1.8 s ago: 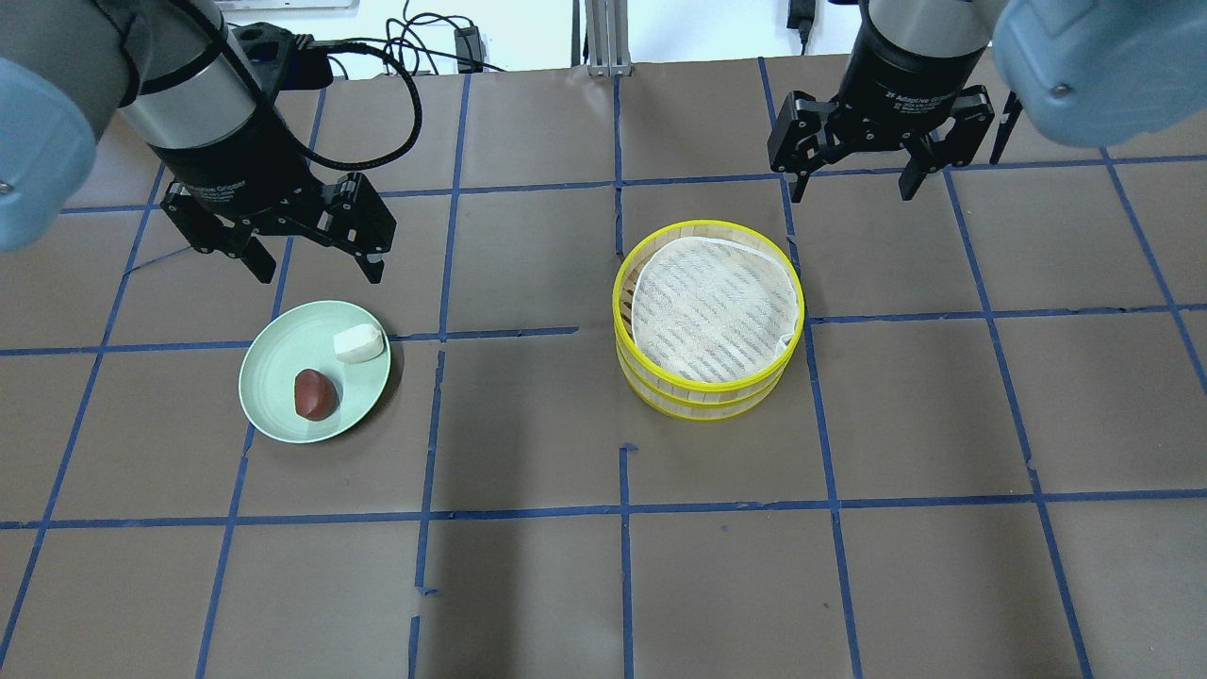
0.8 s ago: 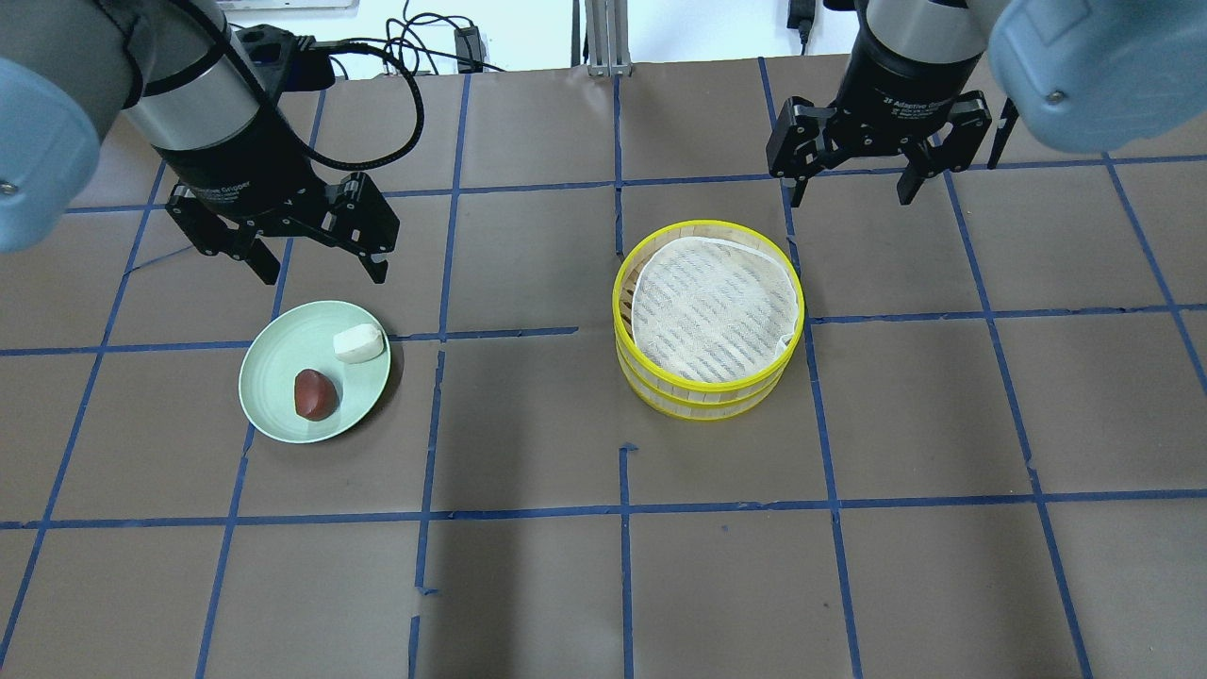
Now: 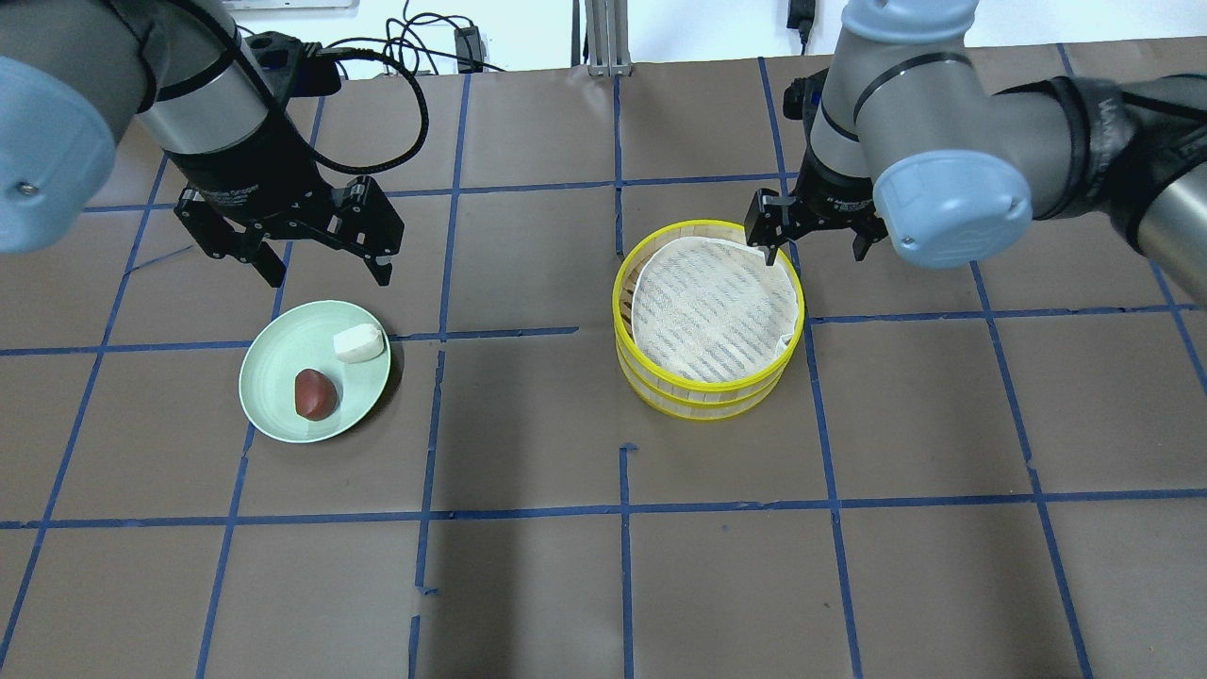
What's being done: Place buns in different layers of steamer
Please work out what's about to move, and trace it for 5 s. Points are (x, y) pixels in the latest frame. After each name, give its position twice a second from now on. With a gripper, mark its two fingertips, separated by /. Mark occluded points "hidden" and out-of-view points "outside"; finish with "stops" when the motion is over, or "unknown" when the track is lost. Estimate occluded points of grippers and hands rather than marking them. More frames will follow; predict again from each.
yellow steamer tier with cloth liner: (707, 313) (707, 313) (707, 313) (717, 293) (729, 268) (801, 251) (877, 234) (901, 240) (937, 239) (943, 238) (947, 238)
robot's left gripper: (287, 282)/(384, 280) (288, 284)/(384, 282) (288, 285)/(385, 284) (292, 288)/(388, 285) (267, 288)/(361, 290) (216, 304)/(291, 312) (277, 302)/(339, 306) (316, 328)/(371, 330) (322, 334)/(375, 337) (329, 344)/(380, 345) (345, 350)/(370, 351)
robot's right gripper: (769, 275)/(847, 272) (767, 300)/(832, 296) (788, 308)/(808, 306) (796, 300)/(803, 299) (833, 247)/(841, 246) (956, 214)/(965, 213) (992, 218)/(1002, 217) (1013, 220)/(1023, 218) (1055, 218)/(1065, 216) stops

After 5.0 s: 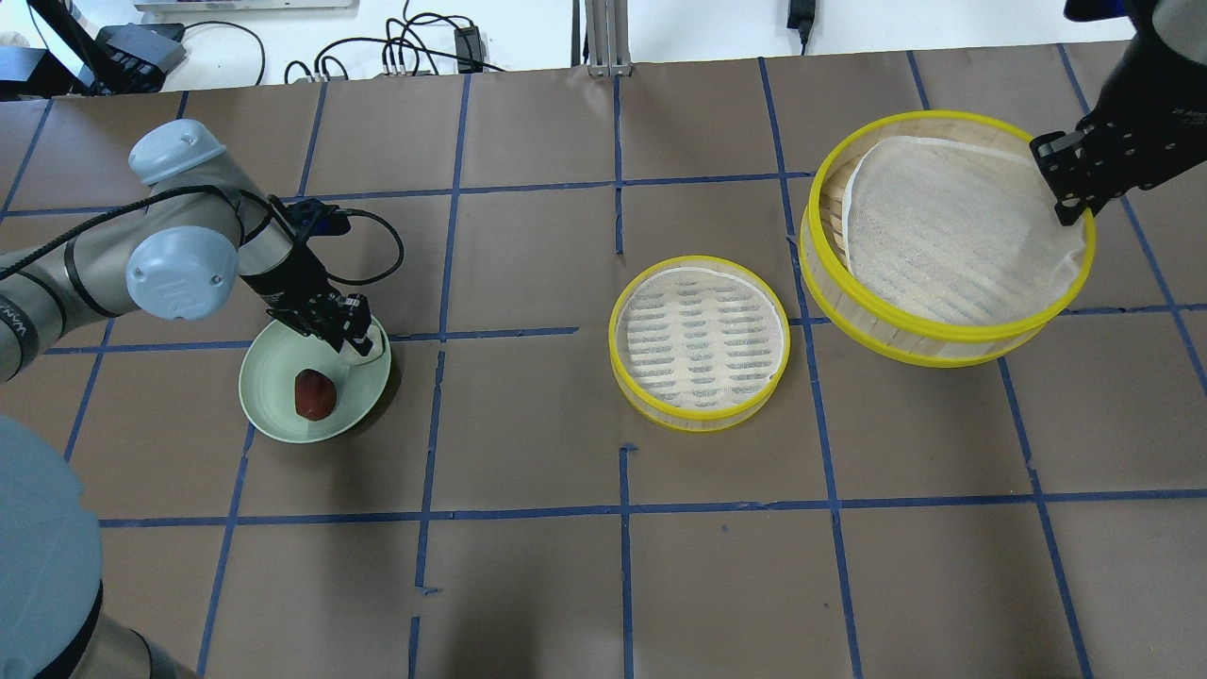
yellow steamer tier with cloth liner: (947, 238) (949, 239) (957, 240) (971, 239) (977, 238) (977, 238) (976, 238) (892, 260) (807, 282) (738, 305) (713, 314)
white bun: (360, 345) (341, 319) (389, 292) (556, 280) (699, 301) (719, 331) (741, 377) (741, 378) (741, 379) hidden hidden
robot's left gripper: (345, 350)/(369, 351) (333, 335)/(340, 335) (371, 293)/(377, 292) (580, 277)/(586, 275) (704, 312)/(712, 308) (690, 326)/(739, 303) (640, 304)/(706, 274) (433, 294)/(501, 276) (290, 322)/(355, 315) (277, 358)/(335, 354) (286, 374)/(341, 370)
robot's right gripper: (1063, 218)/(1073, 217) (1064, 217)/(1074, 216) (1069, 220)/(1079, 219) (1092, 225)/(1102, 224) (1094, 225)/(1104, 224) (1093, 224)/(1103, 224) (1093, 223)/(1103, 223) (1073, 227)/(1084, 227) (916, 263)/(925, 262) (833, 290)/(841, 290) (797, 307)/(804, 307)

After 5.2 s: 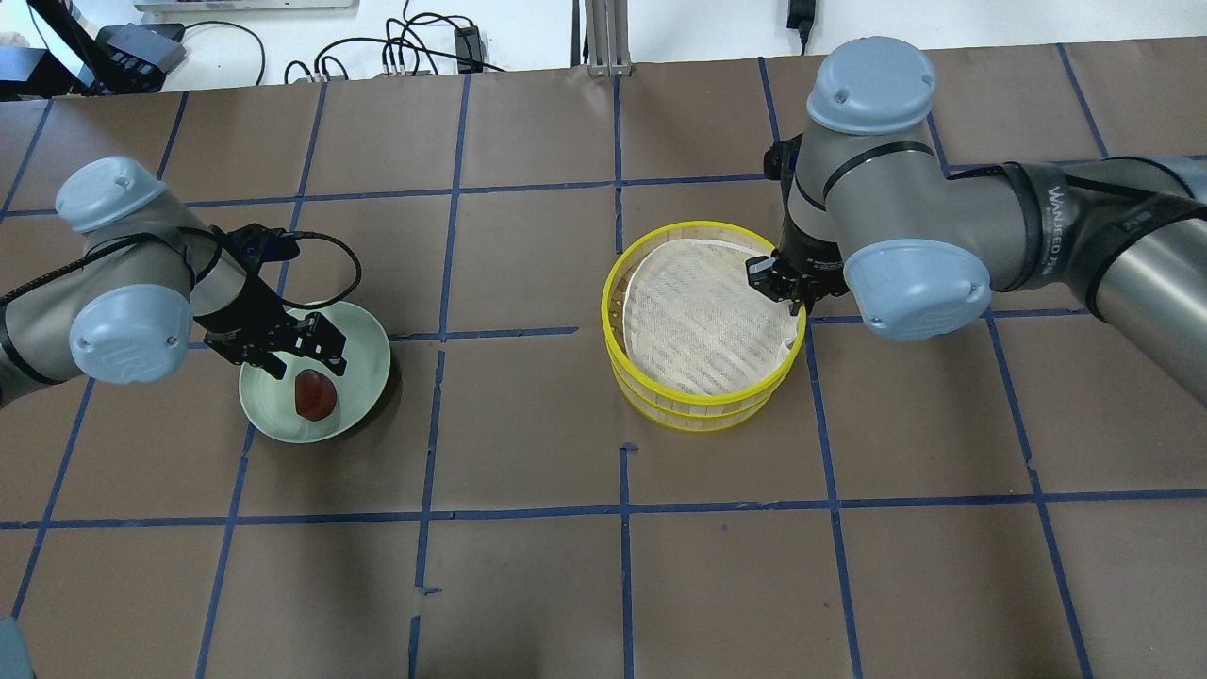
robot's right gripper: (793, 309)/(800, 309) (793, 313)/(800, 312) (796, 317)/(803, 316) (796, 312)/(803, 312) (794, 311)/(801, 311) (794, 312)/(801, 311) (792, 312)/(801, 311) (790, 312)/(799, 311) (785, 304)/(803, 302) (778, 255)/(848, 249) (809, 224)/(903, 220)

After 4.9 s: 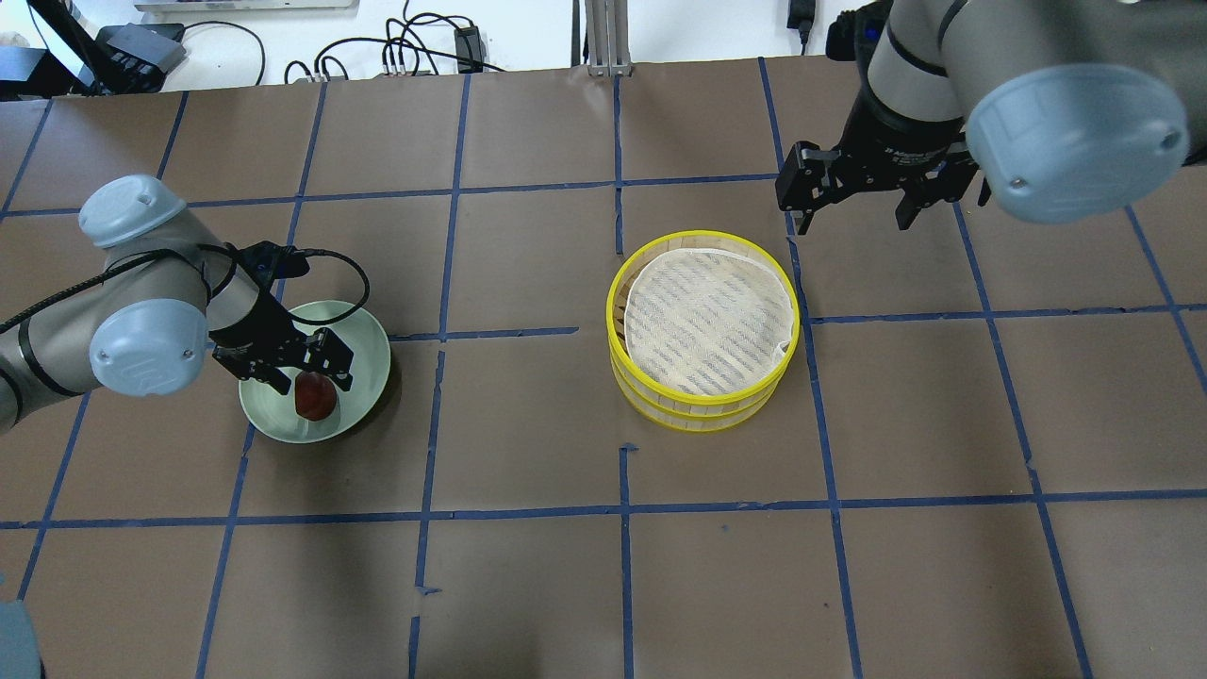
reddish-brown bun: (315, 394) (315, 394) (312, 365) (356, 303) (533, 252) (644, 254) (677, 266) (696, 280) (707, 289) stops
robot's left gripper: (290, 388)/(347, 384) (302, 400)/(350, 396) (303, 384)/(319, 384) (354, 294)/(361, 293) (527, 246)/(533, 243) (674, 257)/(681, 255) (692, 290)/(713, 280) (672, 296)/(729, 269) (646, 276)/(716, 245) (476, 251)/(556, 223) (244, 240)/(344, 235)
robot's right gripper: (803, 228)/(893, 225) (834, 230)/(933, 220) (833, 228)/(933, 218) stops

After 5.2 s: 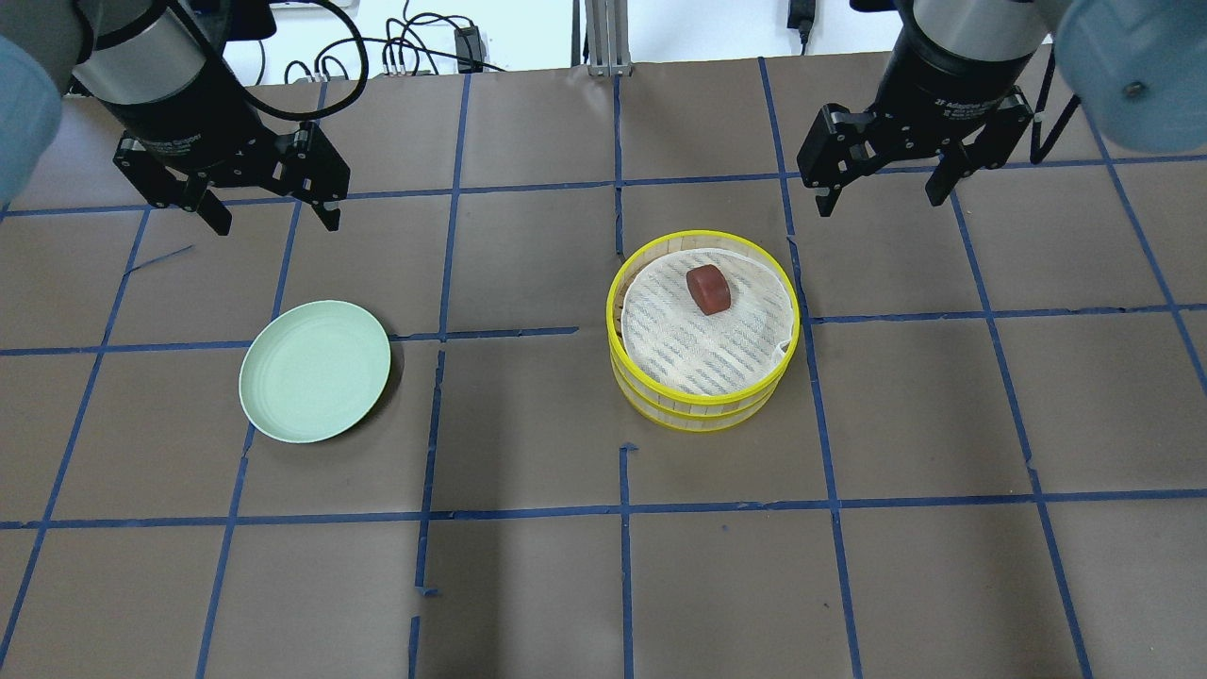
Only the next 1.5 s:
robot's left gripper: (234, 230)/(333, 225) (280, 249)/(377, 241) (306, 263)/(401, 253) (307, 261)/(403, 251)

